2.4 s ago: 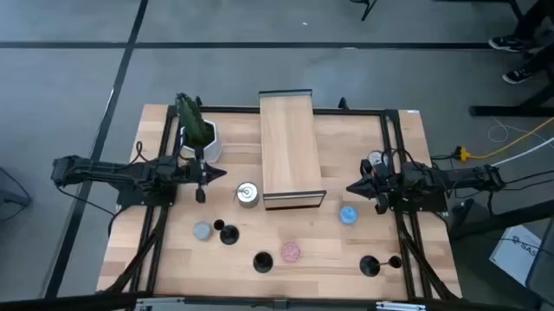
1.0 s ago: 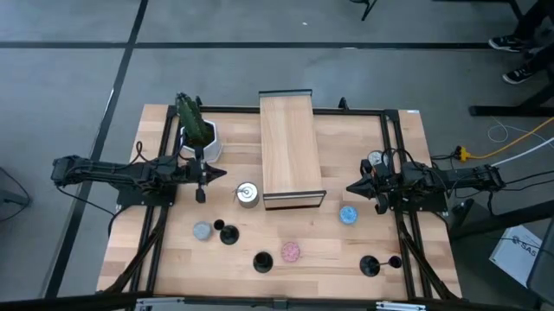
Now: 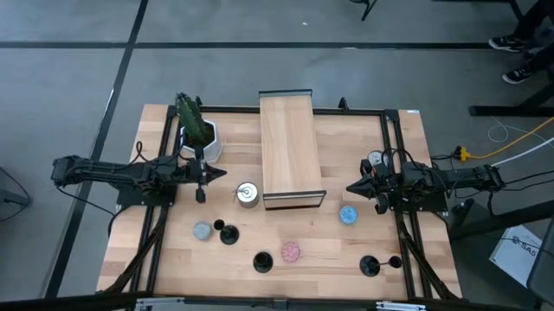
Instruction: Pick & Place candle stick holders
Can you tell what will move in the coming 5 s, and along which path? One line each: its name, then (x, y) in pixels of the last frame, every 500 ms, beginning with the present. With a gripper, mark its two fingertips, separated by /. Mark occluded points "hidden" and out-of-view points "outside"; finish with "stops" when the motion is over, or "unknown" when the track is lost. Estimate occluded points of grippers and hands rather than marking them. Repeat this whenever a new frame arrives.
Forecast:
robot's right gripper: (347, 189)/(347, 189) (345, 190)/(345, 190) (342, 190)/(342, 189) (346, 192)/(346, 191) (348, 190)/(348, 190) (363, 179)/(363, 179) (367, 176)/(368, 176) (364, 172)/(364, 171) (354, 174)/(358, 172) (364, 171)/(370, 166) (366, 165)/(372, 160)

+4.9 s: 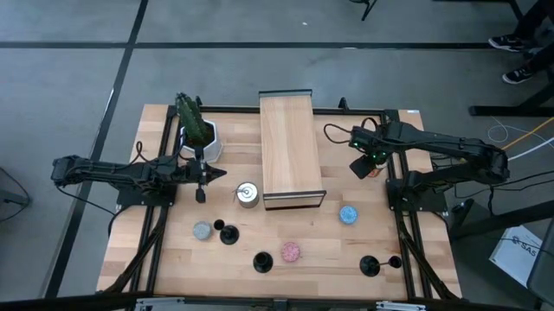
orange-labelled tin can: (375, 164) (374, 164) (373, 164) (372, 163) (366, 155) (354, 136) (334, 114) (312, 105) (303, 104) stops
robot's right gripper: (367, 165)/(373, 160) (365, 166)/(371, 162) (368, 164)/(370, 163) (366, 163)/(367, 163) (360, 157)/(360, 157) (353, 139)/(353, 139) (337, 116)/(337, 116) (315, 108)/(315, 108) (306, 108)/(306, 108) stops

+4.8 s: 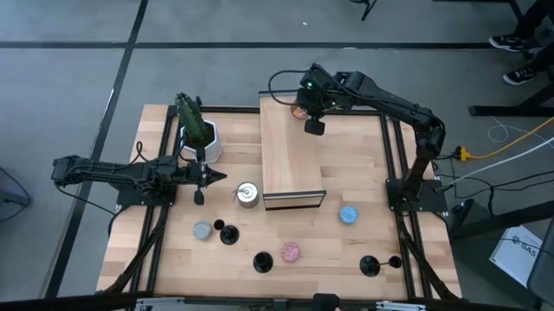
robot's right gripper: (306, 110)/(306, 110) (305, 112)/(305, 112) (302, 113)/(303, 107) (310, 115)/(312, 106) (331, 133)/(332, 127) (330, 161)/(331, 156) (338, 191)/(338, 186) (347, 184)/(346, 178) (339, 174)/(339, 168) stops

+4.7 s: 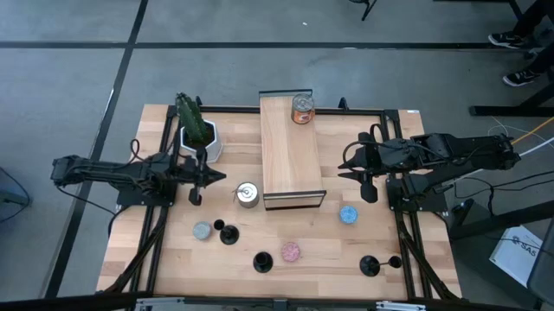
silver tin can: (248, 195) (248, 195) (248, 195) (248, 195) (248, 195) (247, 192) (245, 187) (244, 181) (242, 172) (241, 167) (241, 165)
robot's left gripper: (226, 176)/(226, 176) (229, 178)/(229, 182) (237, 185)/(235, 193) (243, 195)/(239, 203) (242, 198)/(238, 205) (243, 195)/(240, 200) (242, 193)/(242, 194) (241, 189)/(241, 189) (241, 178)/(241, 178) (243, 172)/(243, 172) (242, 170)/(242, 170)
robot's right gripper: (338, 175)/(338, 168) (338, 175)/(338, 169) (339, 176)/(339, 169) (339, 176)/(339, 169) (339, 175)/(339, 169) (339, 175)/(339, 169) (340, 177)/(339, 170) (341, 183)/(340, 177) (341, 183)/(340, 176) (339, 165)/(340, 158) (341, 150)/(343, 143)

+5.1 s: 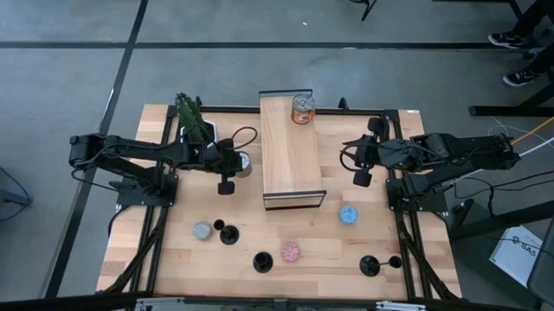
silver tin can: (241, 164) (239, 158) (241, 145) (246, 124) (265, 110) (274, 110) stops
robot's left gripper: (243, 170)/(243, 170) (242, 164)/(242, 164) (242, 152)/(242, 152) (245, 130)/(245, 130) (267, 117)/(267, 117) (278, 115)/(278, 115) (278, 112)/(278, 112) (277, 110)/(278, 112) (282, 105)/(283, 110) (273, 125)/(273, 129) (267, 140)/(267, 140)
robot's right gripper: (341, 151)/(343, 145) (341, 152)/(343, 145) (341, 152)/(343, 146) (341, 152)/(343, 146) (341, 152)/(342, 146) (339, 166)/(339, 159) (339, 172)/(339, 165) stops

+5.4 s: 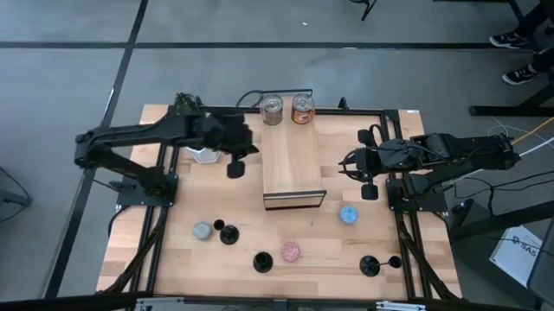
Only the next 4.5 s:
robot's left gripper: (258, 151)/(258, 151) (247, 173)/(247, 173) (241, 198)/(241, 198) (226, 209)/(226, 209) (209, 216)/(209, 216) (204, 222)/(205, 226) (215, 222)/(216, 233) (225, 222)/(226, 232) (227, 229)/(227, 232) (227, 227)/(227, 227)

